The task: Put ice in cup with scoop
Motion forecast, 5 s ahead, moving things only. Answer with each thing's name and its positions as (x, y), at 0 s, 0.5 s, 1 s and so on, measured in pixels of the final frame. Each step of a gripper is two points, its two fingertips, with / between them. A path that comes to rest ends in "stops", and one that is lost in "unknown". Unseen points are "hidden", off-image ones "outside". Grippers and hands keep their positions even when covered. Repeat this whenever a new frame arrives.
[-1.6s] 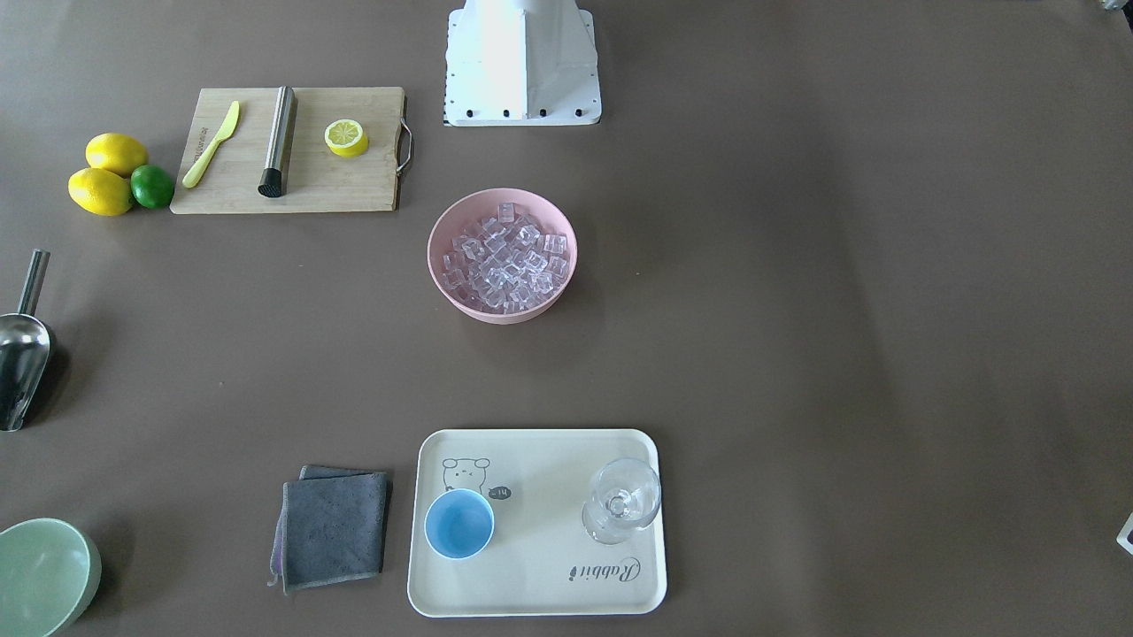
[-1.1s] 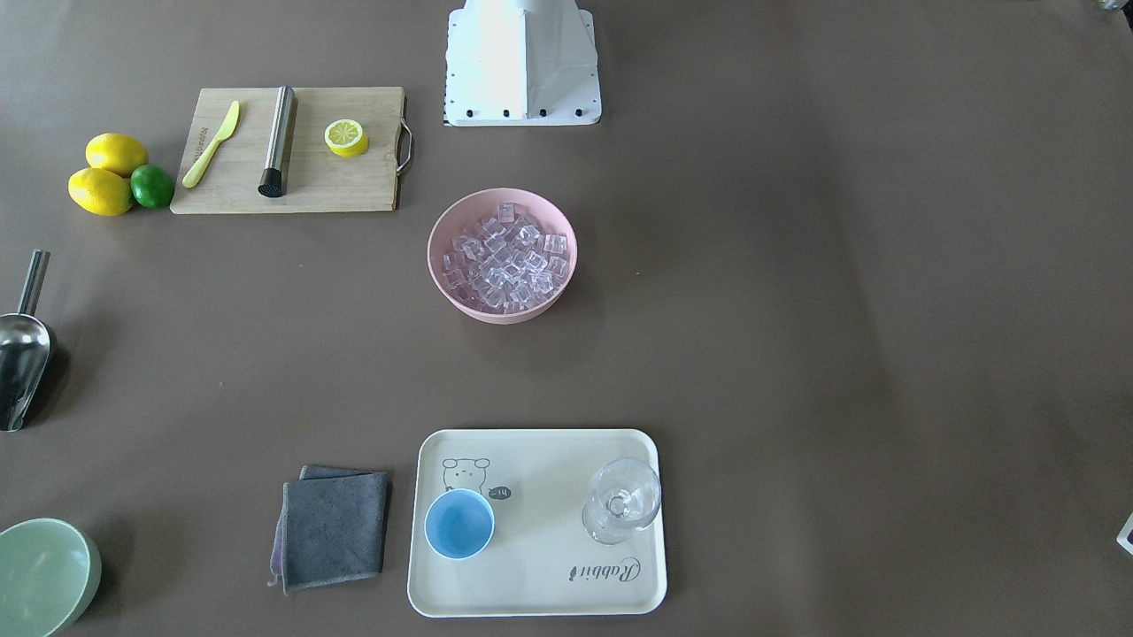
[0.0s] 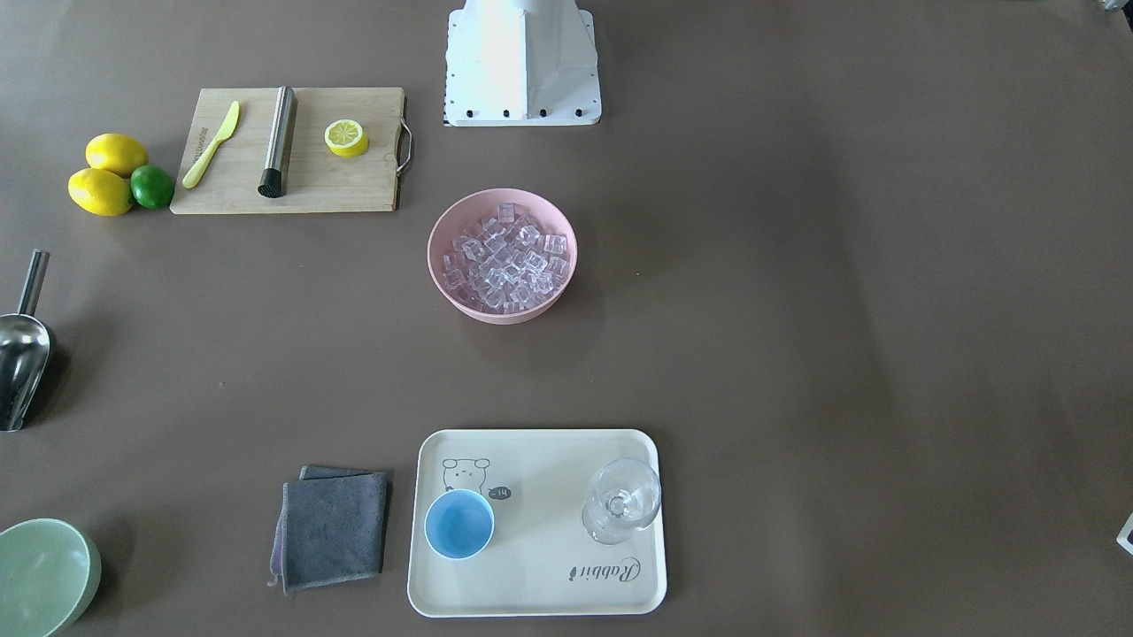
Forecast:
metal scoop: (21, 352) (21, 352) (21, 352) (21, 352) (21, 351) (21, 351) (21, 352) (24, 355) (73, 336) (122, 316) (200, 297)
robot's left gripper: outside outside outside/(1097, 272) (1051, 328)/(985, 300) (918, 339)/(859, 300) (819, 326)/(769, 280) (712, 301)/(674, 250) (661, 287)/(633, 236) (629, 286)/(608, 234) (589, 303)/(581, 253) (561, 302)/(557, 252)
robot's right gripper: outside outside (29, 284)/outside (63, 292)/(2, 291) (66, 293)/(29, 293) (68, 289)/(55, 289) (68, 288)/(54, 288) (56, 292)/(41, 296) (33, 306)/(16, 315) (44, 297)/(29, 310) (131, 279)/(123, 294)

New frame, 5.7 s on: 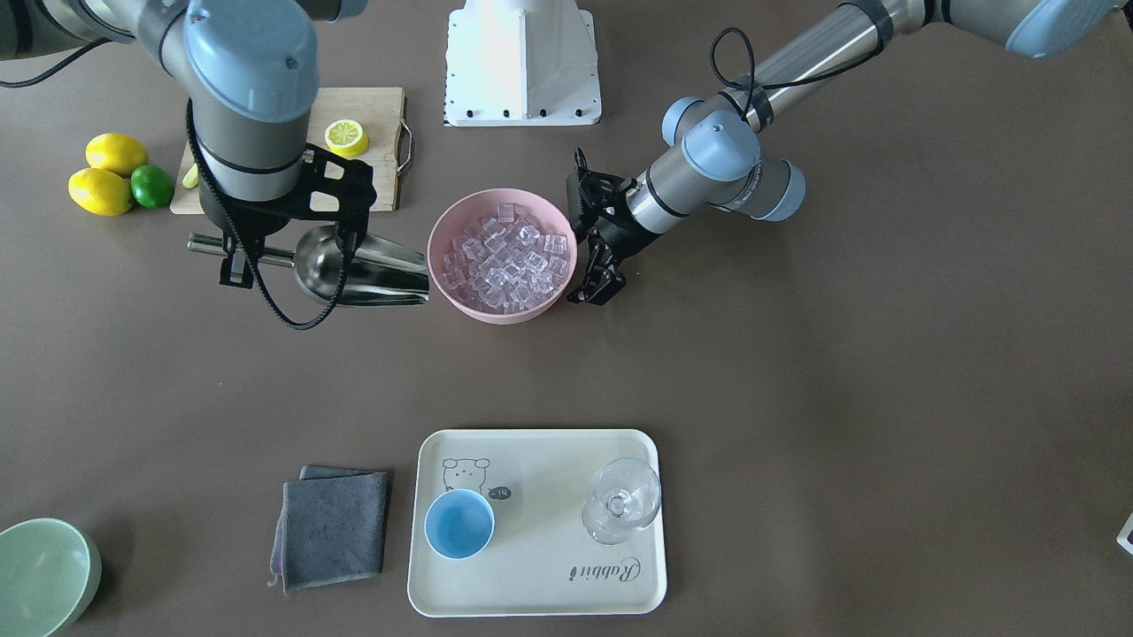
metal scoop: (340, 267) (361, 257) (381, 258) (401, 260) (421, 253) (432, 250) (442, 248) (453, 248) (464, 254) (470, 257) (457, 252)
robot's right gripper: (248, 258)/(245, 275) (276, 244)/(274, 261) (301, 242)/(299, 258) (318, 237)/(316, 253) (332, 217)/(330, 233) (335, 204)/(333, 220) (348, 202)/(346, 217) (374, 221)/(373, 236) (393, 237)/(393, 250) (389, 253)/(388, 266) (379, 250)/(376, 261)

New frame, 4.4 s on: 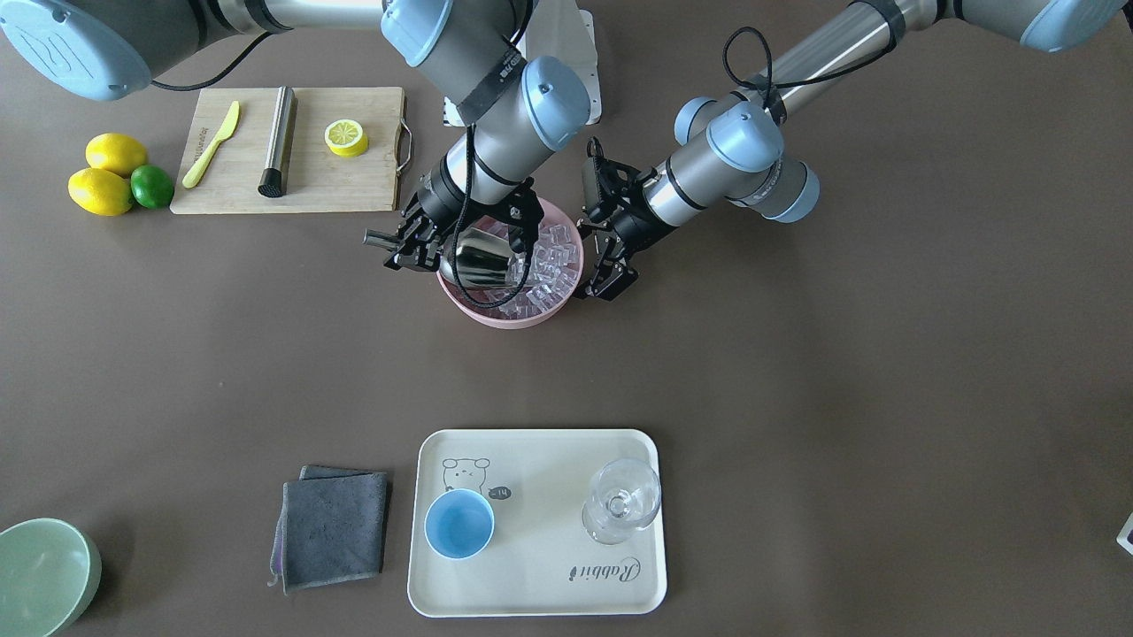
metal scoop: (473, 258) (458, 253) (463, 248) (463, 234) (461, 219) (420, 236) (340, 292) (305, 343) (331, 380) (356, 417) (379, 425)
robot's left gripper: (572, 298)/(566, 248) (573, 299)/(567, 249) (573, 300)/(567, 250) (574, 300)/(568, 250) (575, 301)/(568, 252) (577, 301)/(570, 251) (623, 288)/(610, 238) (711, 291)/(684, 239) (824, 320)/(776, 272) (983, 334)/(912, 295) outside/(1064, 249)
robot's right gripper: (392, 251)/(391, 264) (378, 251)/(375, 263) (391, 250)/(388, 260) (417, 250)/(412, 260) (409, 233)/(403, 243) (366, 243)/(358, 253) (293, 283)/(281, 295) (275, 292)/(260, 302) (299, 306)/(282, 314) (334, 317)/(315, 324) (339, 316)/(321, 324)

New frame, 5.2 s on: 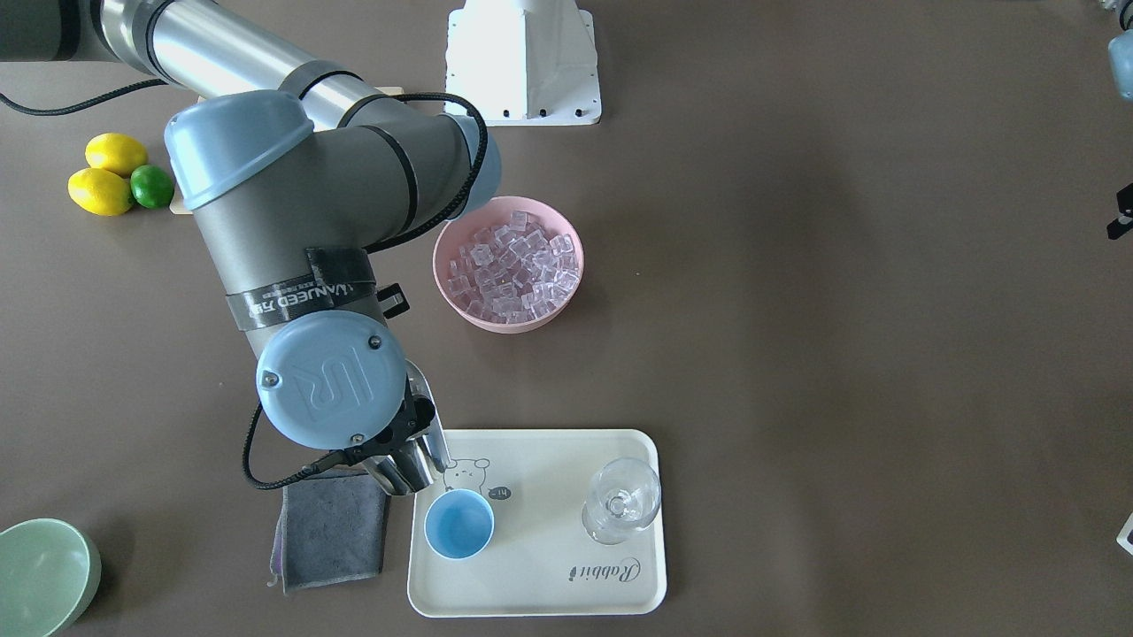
metal scoop: (388, 421) (397, 423) (406, 424) (410, 426) (301, 402) (163, 372) hidden hidden hidden hidden hidden
robot's left gripper: outside/(1114, 233) outside outside stops
robot's right gripper: (346, 309)/(328, 317) (353, 295)/(335, 304) (354, 300)/(337, 309) (354, 305)/(337, 314) (318, 315)/(299, 324) (169, 274)/(147, 281) (5, 211)/outside outside outside (7, 268)/outside (32, 292)/(18, 294)

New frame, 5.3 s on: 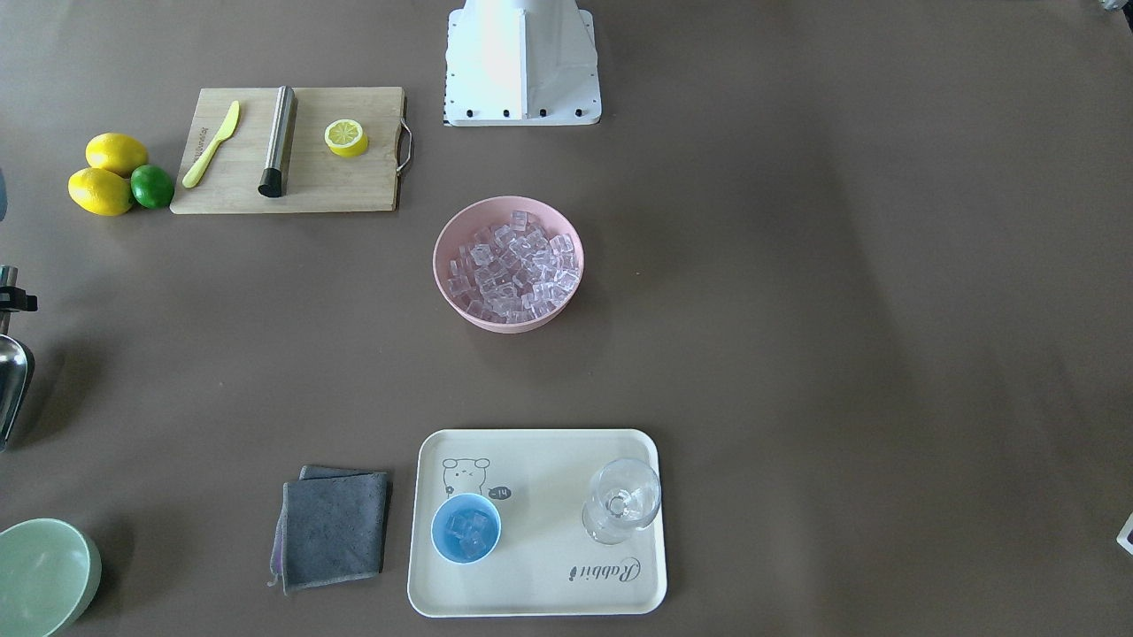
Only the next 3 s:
robot's right gripper: (38, 302)/(24, 303) (43, 302)/(29, 303) (46, 303)/(29, 303) (64, 311)/(8, 314) outside outside outside

